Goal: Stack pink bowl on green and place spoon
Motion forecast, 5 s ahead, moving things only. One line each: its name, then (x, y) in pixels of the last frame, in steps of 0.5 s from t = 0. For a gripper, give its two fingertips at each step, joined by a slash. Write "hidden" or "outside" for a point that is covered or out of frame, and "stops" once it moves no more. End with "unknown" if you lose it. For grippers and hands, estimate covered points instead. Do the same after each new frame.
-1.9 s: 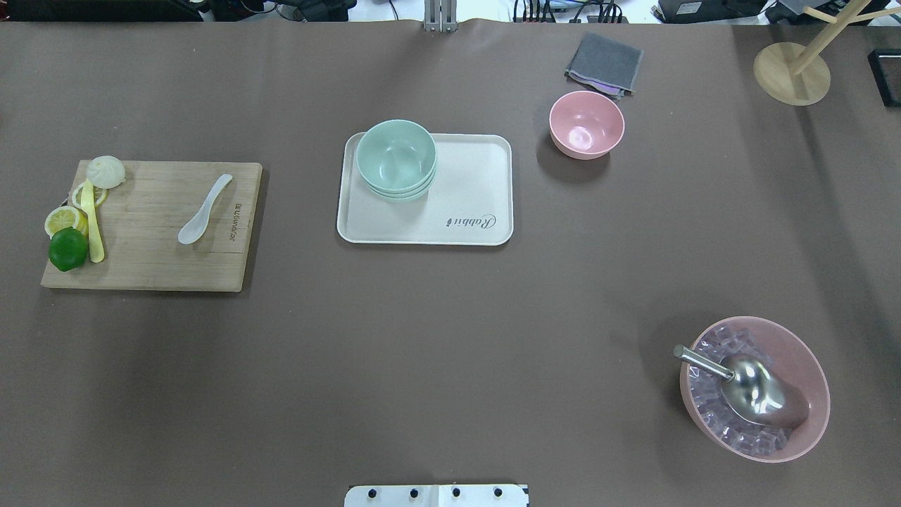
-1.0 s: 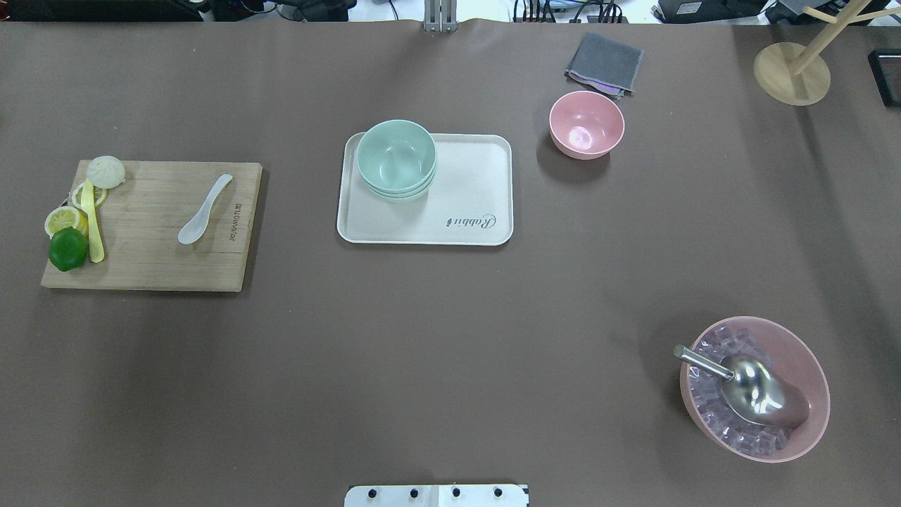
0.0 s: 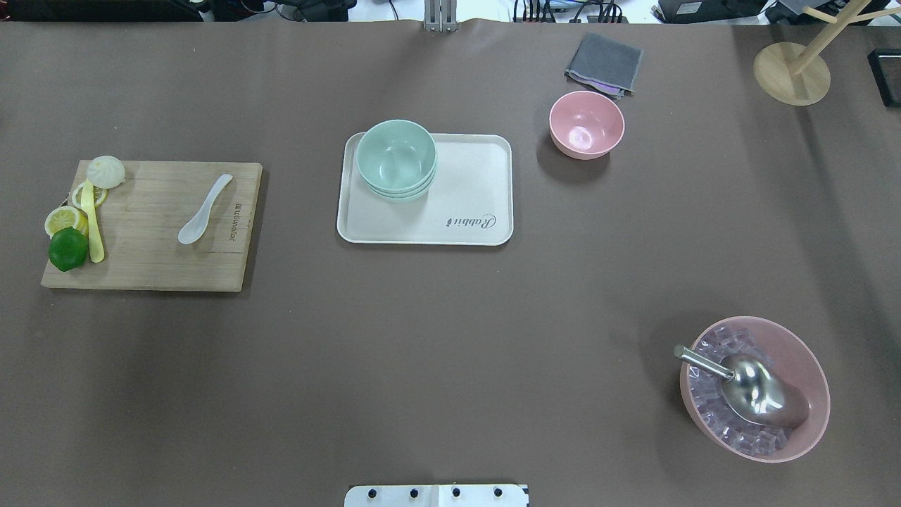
robot's right gripper: outside outside outside outside outside outside outside outside (851, 170)/(894, 160) (740, 140)/(782, 137) (662, 135)/(705, 132)

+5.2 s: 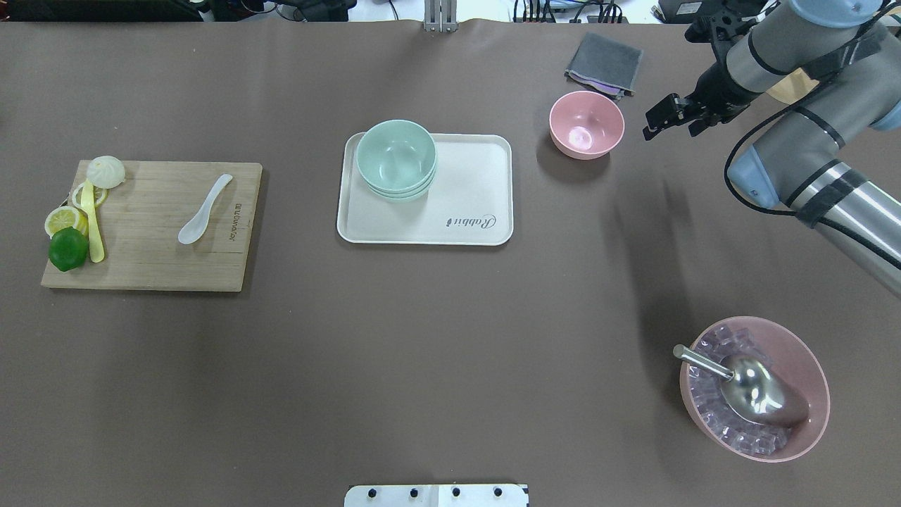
small pink bowl: (586, 125) (586, 125) (586, 126) (588, 130) (579, 101) (561, 68) (498, 61) (449, 69) (428, 75) (421, 76) (416, 82)
robot's left gripper: outside outside outside outside (37, 130)/(83, 139) (176, 177)/(221, 186) (182, 185)/(225, 198) (191, 184)/(230, 195) (202, 189)/(231, 197) (207, 197)/(234, 205) (213, 202)/(228, 207)
robot's right gripper: (647, 136)/(689, 133) (623, 126)/(666, 125) (604, 131)/(646, 132) (616, 136)/(622, 137) (602, 109)/(604, 110) (592, 79)/(594, 80) (539, 71)/(541, 72) (472, 94)/(474, 95) (463, 93)/(465, 94) (458, 96)/(460, 97) (454, 102)/(456, 103)

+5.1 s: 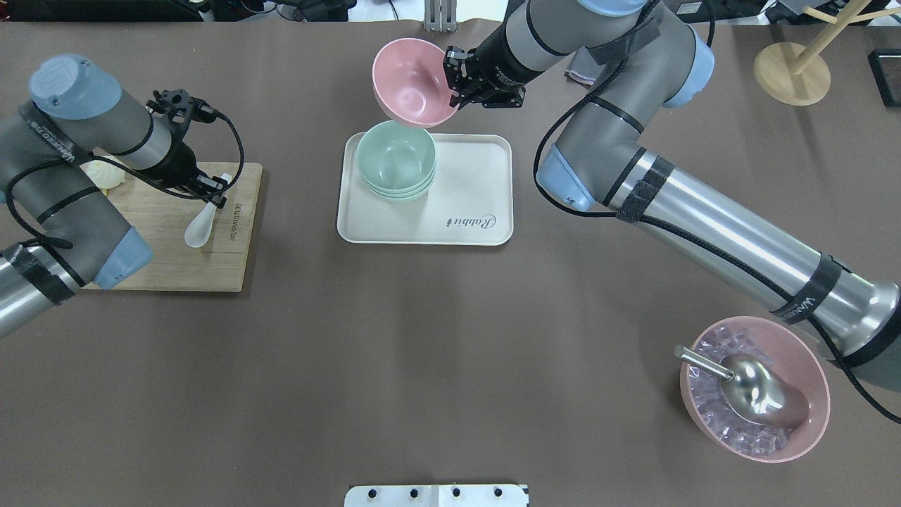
small pink bowl: (415, 83) (409, 98) (398, 124) (396, 127) stops
white soup spoon: (206, 217) (209, 209) stops
robot's left gripper: (215, 203)/(227, 206) (217, 195)/(224, 197) (207, 166)/(209, 167) (207, 163)/(207, 163) (206, 163)/(206, 163) (206, 163)/(206, 163) (204, 165)/(205, 165) (198, 167)/(217, 171) (205, 185)/(237, 192) (201, 194)/(232, 201) (200, 196)/(230, 203)
robot's right gripper: (454, 103)/(456, 104) (449, 114)/(451, 115) (436, 143)/(438, 144) stops

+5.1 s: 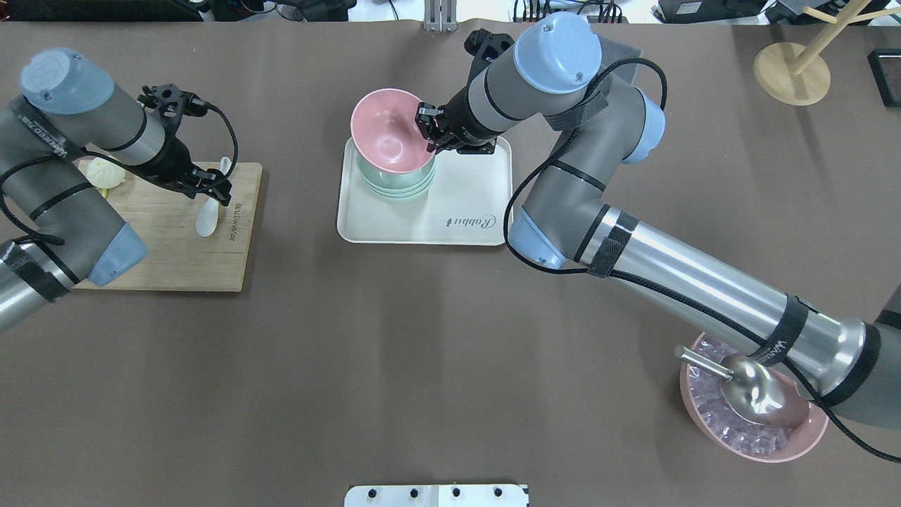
small pink bowl: (393, 131) (393, 131) (393, 131) (393, 131) (394, 151) stops
white soup spoon: (213, 203) (213, 203) (213, 203) (214, 203) (210, 200) (220, 181) (262, 148) (338, 124) (384, 124) (391, 132) (390, 164)
robot's left gripper: (199, 197)/(229, 203) (197, 200)/(227, 206) (203, 206)/(232, 213) (211, 211)/(226, 214) (208, 210)/(223, 213) (209, 193)/(223, 196) (255, 157)/(271, 156) (343, 126)/(360, 124) (380, 133)/(396, 132) (385, 140)/(401, 139) (384, 151)/(411, 150)
robot's right gripper: (431, 148)/(433, 148) (430, 148)/(432, 148) (431, 148)/(433, 148) (431, 147)/(433, 148) (417, 139)/(445, 151) (411, 128)/(459, 149) (448, 131)/(496, 148) (519, 137)/(564, 145) (576, 125)/(619, 131) (585, 118)/(628, 125) (595, 113)/(637, 119)

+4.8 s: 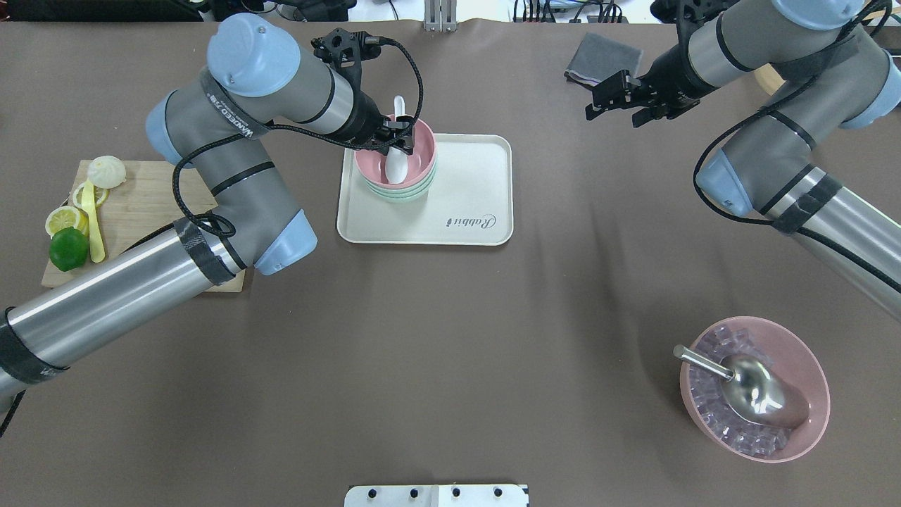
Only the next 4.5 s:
white soup spoon: (397, 146) (384, 179) stops
robot's left gripper: (390, 150)/(408, 149) (356, 139)/(403, 137) (292, 96)/(339, 91) (153, 67)/(199, 66) outside/(23, 89) outside outside outside outside outside
robot's right gripper: (588, 116)/(631, 122) (630, 109)/(671, 112) (735, 123)/(773, 117) (857, 142)/(899, 130) outside outside outside outside stops

